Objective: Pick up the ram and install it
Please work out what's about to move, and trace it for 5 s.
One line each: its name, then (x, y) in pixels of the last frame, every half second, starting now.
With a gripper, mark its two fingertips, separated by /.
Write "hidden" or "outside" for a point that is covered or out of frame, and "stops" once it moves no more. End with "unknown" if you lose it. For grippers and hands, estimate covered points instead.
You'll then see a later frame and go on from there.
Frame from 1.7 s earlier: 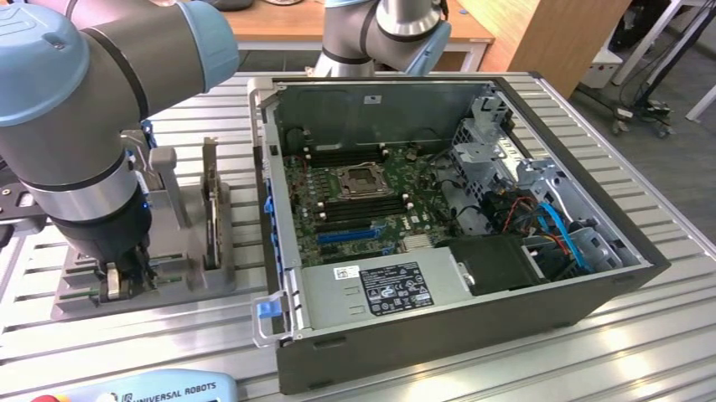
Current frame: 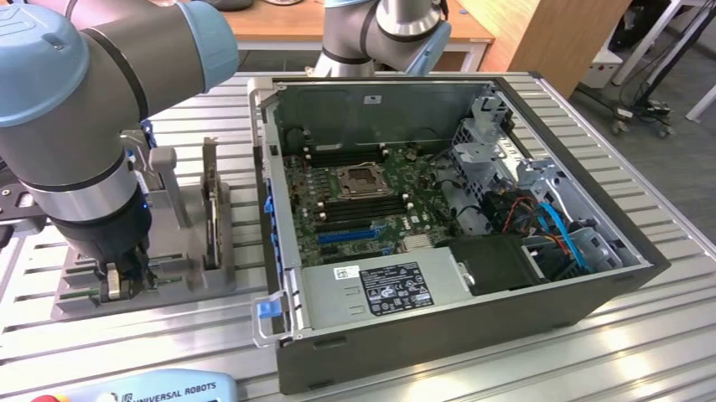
green RAM stick: (121, 290) (121, 290) (121, 290) (121, 289) (120, 287) (119, 285) (116, 282) (113, 276) (108, 270) (103, 264) (97, 257)
gripper: (144, 285)/(144, 286) (144, 285)/(144, 286) (144, 285)/(144, 286) (143, 284)/(143, 285) (142, 282)/(142, 283) (140, 279)/(140, 280) (138, 275)/(138, 276) (135, 270)/(135, 271) (131, 264)/(131, 265) (127, 256)/(127, 257) (123, 249)/(123, 250)

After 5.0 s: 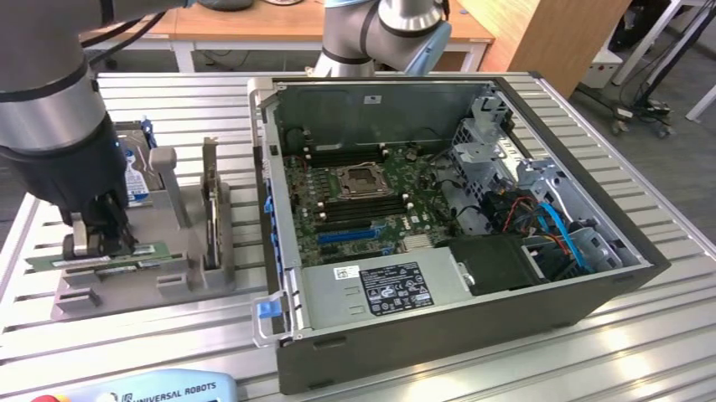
green RAM stick: (97, 257) (93, 250) (87, 242) (82, 234) (74, 225) (67, 216) (60, 207) (56, 199) (52, 192) (48, 184) (43, 177)
gripper: (123, 249)/(123, 250) (119, 242)/(119, 243) (115, 234)/(115, 235) (110, 226)/(110, 227) (105, 217)/(105, 218) (100, 207)/(99, 208) (94, 197)/(93, 198) (88, 187)/(88, 188) (83, 179)/(83, 180) (79, 172)/(79, 173) (76, 166)/(76, 168)

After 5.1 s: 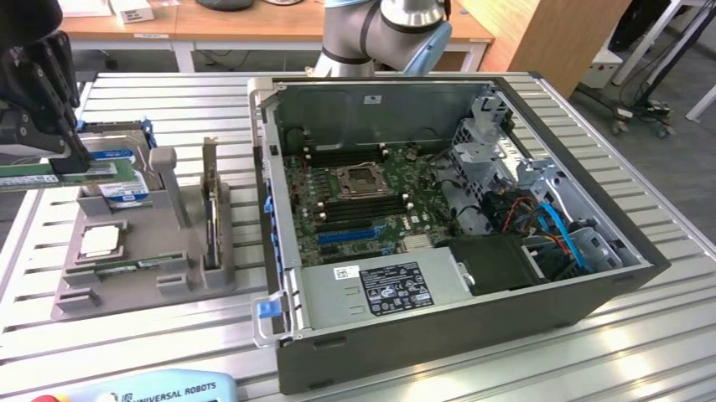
green RAM stick: (43, 175) (43, 175) (44, 174) (48, 174) (57, 174) (70, 174) (82, 173) (94, 171) (108, 170) (122, 169) (136, 168)
gripper: (76, 166)/(75, 167) (76, 166)/(75, 167) (76, 165)/(76, 166) (83, 165)/(83, 166) (93, 164)/(93, 165) (105, 164)/(105, 165) (118, 162)/(118, 164) (131, 161)/(131, 163) (144, 160)/(144, 161) (158, 159)/(158, 160) (171, 158)/(171, 159)

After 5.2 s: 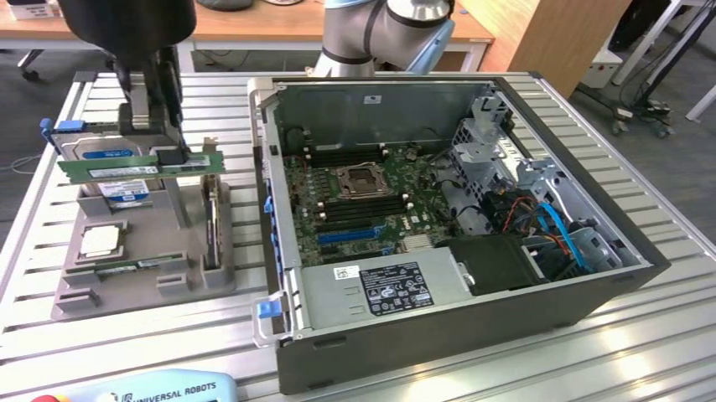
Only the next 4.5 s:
green RAM stick: (142, 168) (176, 164) (198, 162) (211, 161) (228, 159) (244, 158) (261, 157) (275, 155) (291, 154) (303, 153)
gripper: (176, 158)/(176, 159) (216, 155)/(216, 156) (233, 154)/(233, 155) (247, 152)/(248, 153) (262, 151)/(262, 152) (277, 150)/(277, 151) (291, 149)/(291, 150) (305, 148)/(305, 149) (320, 146)/(320, 147) (334, 145)/(334, 146)

